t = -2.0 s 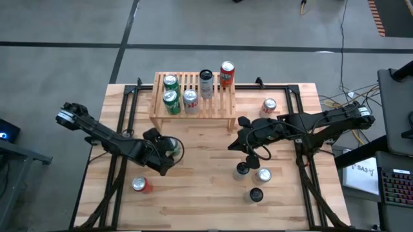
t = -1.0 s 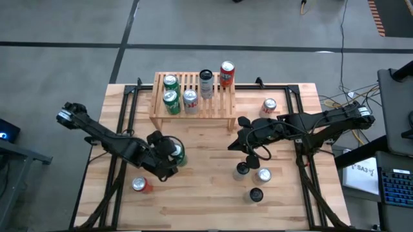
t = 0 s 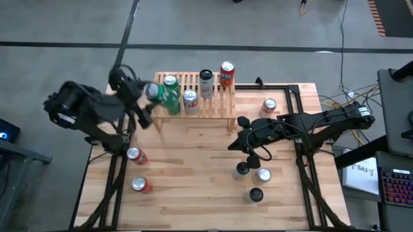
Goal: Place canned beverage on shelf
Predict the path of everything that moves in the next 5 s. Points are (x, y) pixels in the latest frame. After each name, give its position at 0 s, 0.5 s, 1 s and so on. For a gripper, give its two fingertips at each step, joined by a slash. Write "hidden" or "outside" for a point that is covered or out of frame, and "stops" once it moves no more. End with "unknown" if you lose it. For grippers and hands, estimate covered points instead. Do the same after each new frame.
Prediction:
green soda can: (162, 95) (153, 77) (150, 68) (151, 59) (157, 55) (165, 55) (170, 57) (172, 62) (172, 66) stops
robot's left gripper: (152, 83)/(162, 98) (143, 65)/(154, 79) (142, 56)/(153, 70) (142, 47)/(153, 60) (150, 41)/(160, 54) (160, 41)/(169, 53) (169, 46)/(176, 57) (169, 48)/(175, 59) (170, 54)/(175, 65) (169, 55)/(174, 66) (169, 56)/(174, 68)

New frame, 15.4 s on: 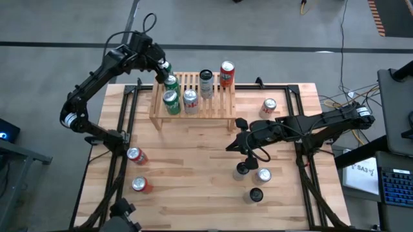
robot's left gripper: (162, 59)/(170, 71) (160, 54)/(168, 66) (156, 55)/(163, 65) (148, 59)/(148, 60) (150, 60)/(150, 60) (152, 64)/(152, 64) (154, 65)/(154, 65) (157, 66)/(157, 66) (159, 66)/(159, 66) (158, 68)/(158, 68) (161, 69)/(161, 69)

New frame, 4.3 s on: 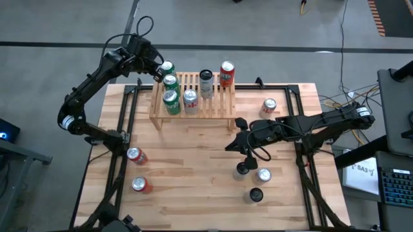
robot's left gripper: (158, 66)/(158, 66) (160, 70)/(160, 70) (162, 69)/(162, 69) (164, 69)/(164, 69) (163, 69)/(163, 69) (157, 68)/(157, 68) (160, 74)/(160, 74) (161, 75)/(161, 75) (164, 76)/(164, 76) (159, 76)/(159, 76) (156, 76)/(156, 76)
robot's right gripper: (225, 150)/(225, 150) (225, 150)/(225, 150) (225, 150)/(225, 150) (225, 150)/(225, 150) (225, 150)/(225, 150) (225, 150)/(225, 150) (225, 150)/(225, 150) (225, 150)/(225, 150) (225, 150)/(225, 150) (221, 146)/(221, 146) (212, 116)/(212, 116)

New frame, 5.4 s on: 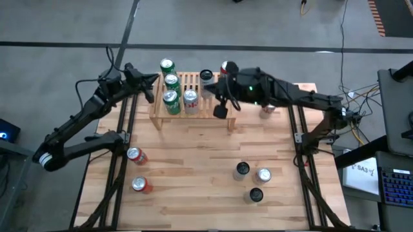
robot's left gripper: (158, 75)/(158, 75) (159, 65)/(164, 72) (163, 53)/(172, 64) (168, 56)/(175, 67) (167, 58)/(173, 68) (167, 59)/(172, 66) (167, 59)/(172, 66) (166, 59)/(172, 67) (165, 59)/(171, 68) (158, 53)/(166, 61) (158, 57)/(167, 64)
robot's right gripper: (205, 88)/(205, 88) (210, 78)/(210, 78) (213, 81)/(213, 81) (214, 83)/(214, 83) stops

